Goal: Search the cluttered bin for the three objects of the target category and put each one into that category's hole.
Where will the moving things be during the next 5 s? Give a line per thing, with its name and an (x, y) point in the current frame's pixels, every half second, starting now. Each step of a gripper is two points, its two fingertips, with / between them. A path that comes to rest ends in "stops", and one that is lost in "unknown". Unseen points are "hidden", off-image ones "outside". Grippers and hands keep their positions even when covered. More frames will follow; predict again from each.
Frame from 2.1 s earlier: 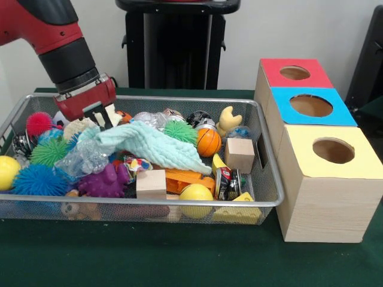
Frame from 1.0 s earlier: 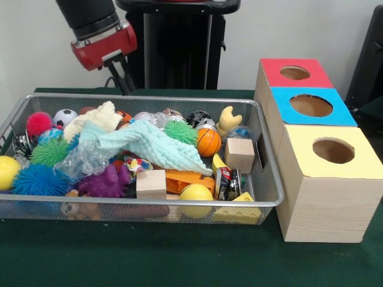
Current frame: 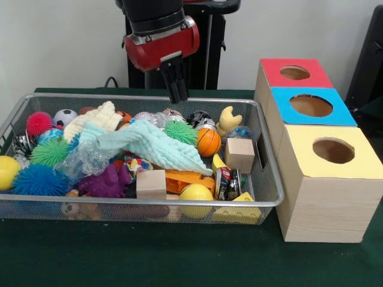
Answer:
gripper: (179, 103)/(179, 103) (154, 109)/(154, 109) (146, 120)/(146, 120) (142, 124)/(142, 124) (113, 139)/(113, 139) (97, 156)/(97, 156) (105, 154)/(105, 154) (126, 143)/(126, 143) (121, 157)/(121, 157) (118, 170)/(104, 171) (125, 168)/(101, 170)

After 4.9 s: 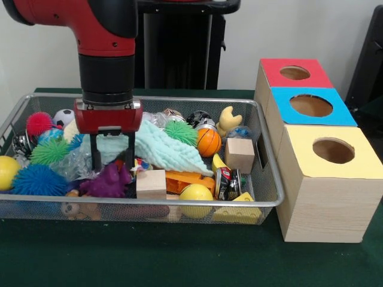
mint green cloth: (146, 146) (148, 146) (150, 147) (152, 151) (152, 150) (150, 147) (149, 147) (150, 148) (150, 150) (151, 151) (154, 152)
colorful crumpled paper: (138, 166) (138, 166) (139, 166) (145, 170) stops
crushed clear plastic bottle: (76, 163) (78, 163) (80, 163) (81, 163) (81, 163) (81, 163) (81, 163) (81, 163) (82, 163) (82, 164) (81, 172)
gripper: (124, 169)/(99, 171) (139, 161)/(116, 163) (160, 154)/(138, 158) (168, 167)/(146, 171) (167, 166)/(145, 169) (146, 154)/(122, 156) (136, 151)/(111, 152) (143, 165)/(119, 166) (145, 169)/(121, 171) (150, 173)/(127, 175) (155, 176)/(132, 178)

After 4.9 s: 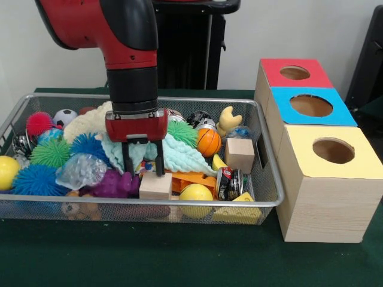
mint green cloth: (154, 152) (154, 152) (156, 152) (159, 150) (160, 150) (160, 151) (161, 150) (161, 149) (161, 144) (156, 140) (155, 141)
colorful crumpled paper: (147, 169) (147, 169) (150, 167) (154, 164) (156, 162) (156, 163) (158, 162) (159, 161) (158, 158) (154, 155) (155, 155)
wooden cube: (156, 187) (156, 187) (160, 185) (163, 183) stops
gripper: (154, 176)/(132, 178) (155, 176)/(132, 178) (159, 173)/(136, 175) (163, 169)/(142, 172) (167, 168)/(147, 172) (167, 168)/(146, 173) (163, 168)/(157, 169) (163, 168)/(159, 169) (163, 157)/(162, 157) (163, 117)/(163, 117) (163, 97)/(163, 97)

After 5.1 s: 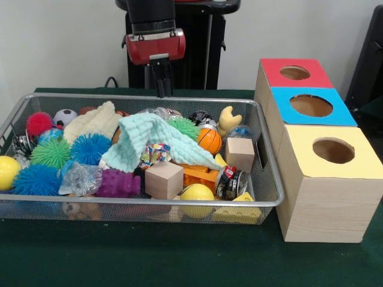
gripper: (163, 97)/(163, 97) (171, 99)/(171, 99) (186, 101)/(166, 106) (188, 104)/(169, 108) (192, 104)/(172, 108) (194, 104)/(174, 108) (195, 108)/(174, 111) (193, 118)/(172, 122) (185, 128)/(163, 131) (171, 132)/(149, 135) (172, 141)/(150, 144)

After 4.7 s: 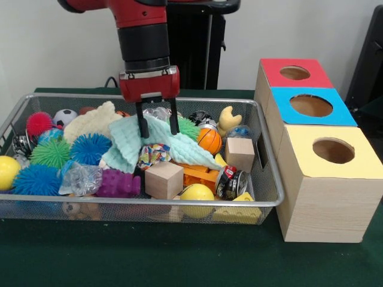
colorful crumpled paper: (154, 155) (157, 161) (162, 164) (160, 165) (159, 166) (162, 167) (164, 169) (161, 170) (160, 168) stops
wooden cube: (164, 180) (164, 181) (168, 183) (167, 183) (166, 184) (171, 184) stops
gripper: (169, 134)/(147, 137) (181, 150)/(160, 153) (190, 160)/(169, 164) (188, 161)/(167, 164) (187, 162)/(165, 165) (187, 163)/(165, 166) (174, 167)/(174, 167) (171, 170)/(171, 170) (166, 159)/(166, 159) (154, 145)/(154, 145) (154, 133)/(147, 133)

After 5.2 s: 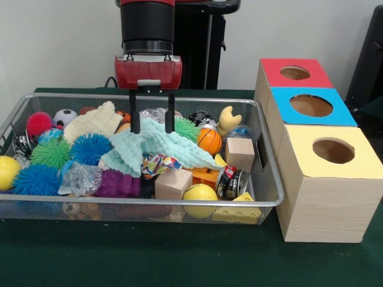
gripper: (163, 132)/(138, 132) (161, 134)/(136, 134) (172, 135)/(148, 136) (198, 135)/(173, 136) (193, 148)/(169, 150) (185, 158)/(162, 160) (187, 164)/(164, 166) (190, 170)/(167, 172) (190, 171)/(168, 173) (190, 171)/(167, 173) (176, 176)/(153, 178)

